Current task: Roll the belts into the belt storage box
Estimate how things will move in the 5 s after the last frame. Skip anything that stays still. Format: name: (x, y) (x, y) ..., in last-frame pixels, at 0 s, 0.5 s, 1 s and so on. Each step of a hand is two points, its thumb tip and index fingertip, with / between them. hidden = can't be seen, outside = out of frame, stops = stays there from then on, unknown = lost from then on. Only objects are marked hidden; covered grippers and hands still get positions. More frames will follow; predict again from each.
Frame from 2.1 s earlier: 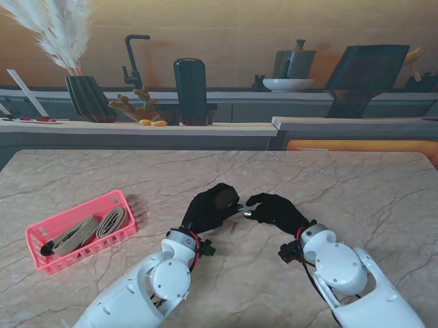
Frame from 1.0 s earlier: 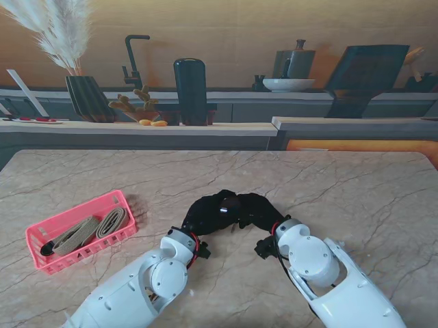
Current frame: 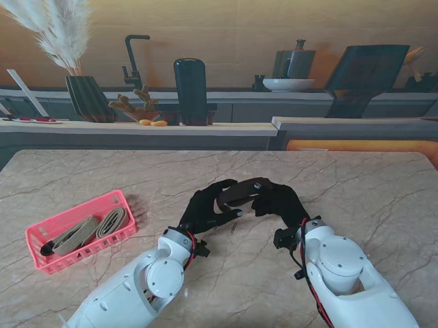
dark brown belt: (242, 193) (236, 193) (223, 200) (216, 200) (213, 197) (213, 199) (219, 211) (224, 221) stops
left hand: (240, 213)/(236, 182) (241, 211)/(234, 176) (240, 208)/(230, 170) (235, 201)/(227, 172) (230, 193)/(226, 178) (229, 192)/(226, 181) (233, 199)/(236, 193) (241, 210)/(251, 207) (239, 212)/(253, 210) (235, 208)/(252, 208) (233, 202)/(249, 204)
right hand: (256, 185)/(252, 195) (251, 184)/(243, 200) (233, 193)/(231, 207) (228, 200)/(227, 215) (230, 203)/(228, 217) (235, 205)/(234, 211) (246, 211)/(241, 199) (246, 222)/(232, 191) (239, 228)/(223, 199) (237, 227)/(221, 204) (237, 221)/(223, 203)

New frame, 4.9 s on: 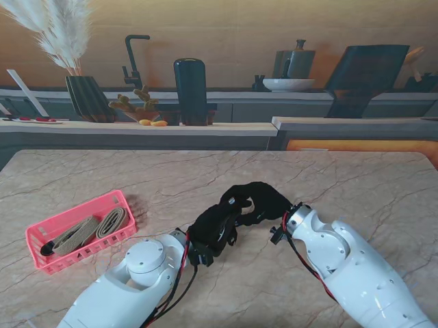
dark brown belt: (223, 223) (224, 224) (224, 226) (221, 224) (221, 227) (223, 229) (223, 232) (221, 234) (227, 232) (231, 227) (234, 224)
left hand: (232, 200)/(250, 204) (235, 208)/(248, 206) (238, 217)/(246, 209) (237, 219)/(248, 210) (239, 223)/(244, 213) (237, 219)/(248, 213) (233, 214)/(245, 215) (229, 212)/(243, 216) (236, 214)/(247, 214) (235, 221)/(244, 215) (234, 228)/(240, 216)
right hand: (236, 222)/(222, 203) (240, 215)/(232, 202) (244, 208)/(243, 202) (244, 227)/(230, 197) (234, 234)/(219, 206) (233, 232)/(220, 210) (236, 232)/(222, 209) (236, 232)/(220, 209) (240, 231)/(225, 207) (245, 230)/(232, 207) (247, 229)/(236, 208)

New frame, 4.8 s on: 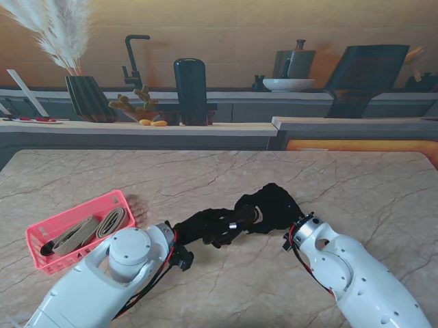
dark brown belt: (233, 224) (236, 223) (238, 222) (236, 220) (229, 218) (193, 214) (141, 211) (101, 215) (91, 221) (89, 226) (89, 224)
left hand: (234, 225)/(241, 215) (235, 231)/(238, 216) (236, 237)/(236, 217) (235, 239)/(231, 216) (230, 237)/(225, 213) (194, 232)/(187, 206) (139, 226)/(132, 200) (98, 228)/(88, 204) (91, 234)/(79, 211) stops
right hand: (247, 229)/(235, 208) (247, 230)/(237, 208) (246, 232)/(238, 208) (246, 229)/(240, 203) (245, 220)/(243, 190) (246, 216)/(246, 185) (248, 214)/(249, 185) (248, 211)/(249, 184) (247, 209)/(247, 185) (245, 208)/(247, 186) (246, 206)/(247, 184)

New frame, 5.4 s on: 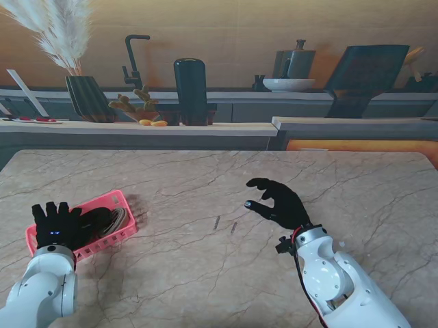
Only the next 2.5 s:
left hand: (92, 234)/(77, 209) (99, 236)/(88, 206) (146, 227)/(140, 201) (180, 223)/(181, 199) (190, 220)/(194, 194) (192, 214)/(192, 187)
right hand: (246, 204)/(248, 184) (246, 203)/(248, 183) (246, 206)/(247, 183) (245, 214)/(245, 184) (245, 221)/(245, 185) (244, 222)/(244, 185)

